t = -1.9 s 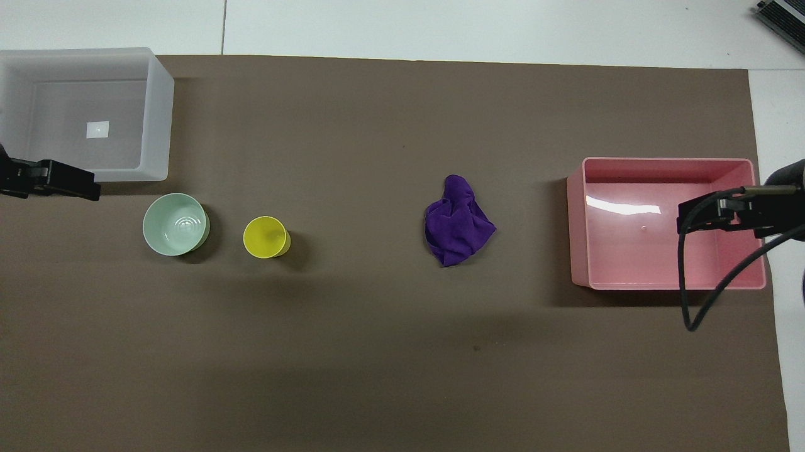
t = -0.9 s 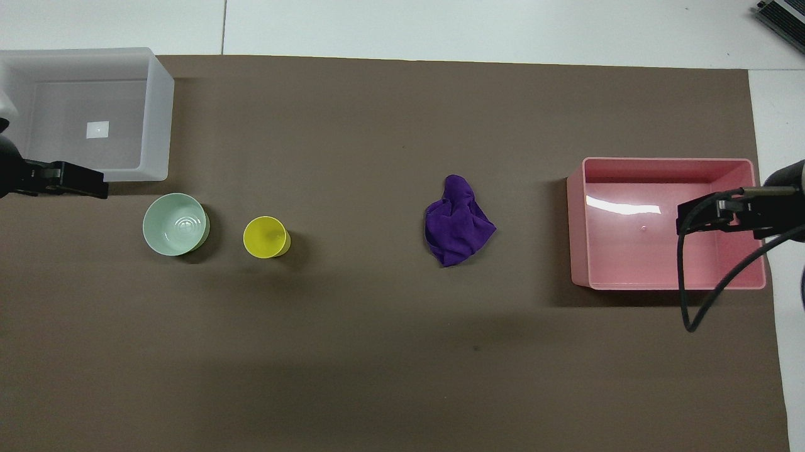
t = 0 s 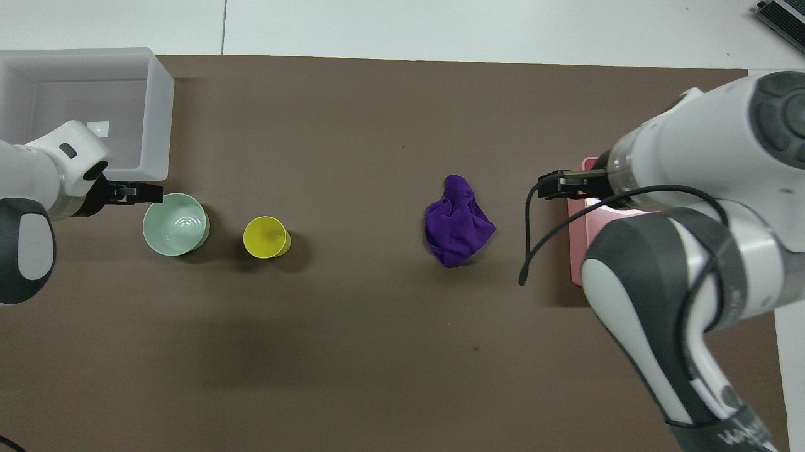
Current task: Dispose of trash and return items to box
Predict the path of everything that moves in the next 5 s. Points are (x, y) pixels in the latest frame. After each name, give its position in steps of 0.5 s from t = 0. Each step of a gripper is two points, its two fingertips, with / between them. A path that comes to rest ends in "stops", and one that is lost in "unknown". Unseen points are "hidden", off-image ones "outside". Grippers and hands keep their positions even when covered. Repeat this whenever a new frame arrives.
pale green bowl: (176, 225) (176, 225) (176, 225) (176, 210) (145, 188) (102, 138) (90, 114) (86, 102) (101, 113) stops
crumpled purple cloth: (458, 222) (458, 222) (458, 222) (461, 221) (470, 211) (536, 184) (613, 198) (656, 214) (636, 226) stops
robot's left gripper: (157, 195)/(105, 194) (175, 201)/(128, 202) (181, 210)/(148, 210) (152, 208)/(150, 208) (114, 188)/(113, 188) (69, 141)/(67, 141) (54, 102)/(53, 103) (55, 105)/(54, 105) (72, 116)/(69, 116) (76, 97)/(35, 103) (131, 139)/(78, 138)
robot's right gripper: (605, 192)/(546, 193) (523, 185)/(474, 187) (481, 206)/(439, 211) (471, 213)/(453, 214) (470, 201)/(465, 200) (543, 174)/(537, 173) (646, 176)/(640, 175) (658, 209)/(652, 209) (661, 218)/(633, 216) (679, 195)/(629, 193) (697, 198)/(637, 193)

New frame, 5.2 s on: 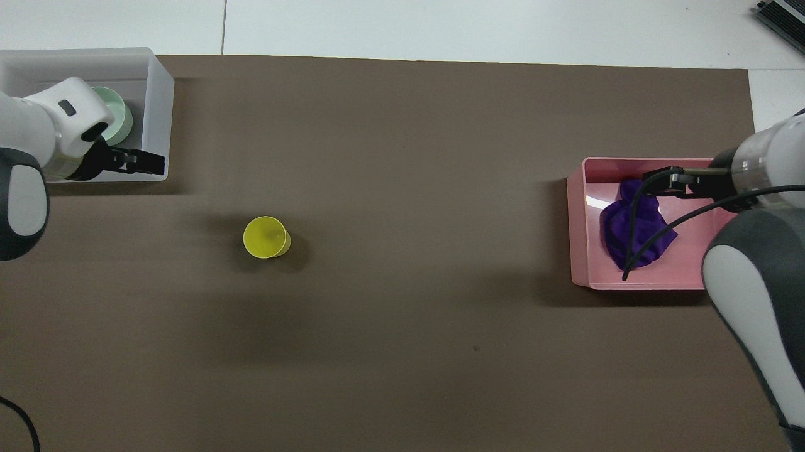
yellow cup: (267, 237) (267, 237) (267, 237) (262, 220) (211, 167) (124, 109) (79, 94) (76, 96) (95, 109) stops
robot's left gripper: (160, 168)/(108, 164) (239, 213)/(192, 204) (257, 228)/(230, 223) (252, 223)/(250, 223) (194, 166)/(193, 165) (88, 101)/(87, 101) (41, 85)/(40, 85) (50, 94)/(48, 94) (75, 107)/(69, 107) (88, 91)/(39, 93) (109, 124)/(49, 116)
robot's right gripper: (718, 196)/(652, 190) (778, 209)/(702, 199) (772, 214)/(699, 206) (778, 228)/(703, 221) (776, 231)/(702, 224) stops

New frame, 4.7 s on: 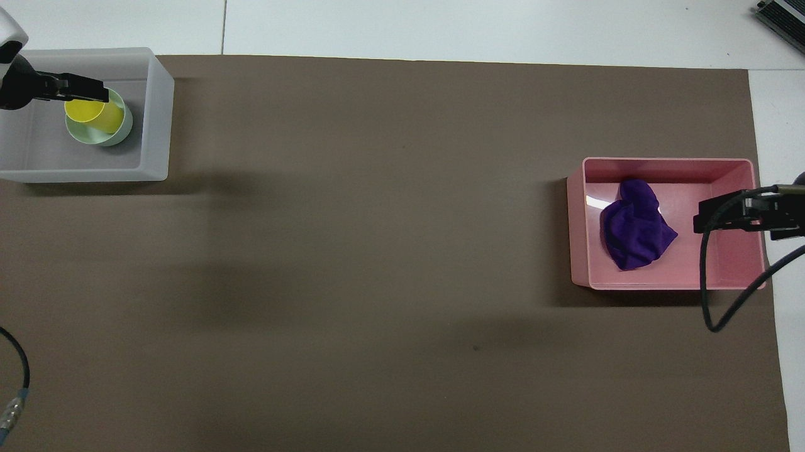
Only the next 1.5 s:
robot's left gripper: (101, 94)/(47, 92) (98, 150)/(33, 140) (81, 205)/(13, 195) (83, 204)/(14, 196)

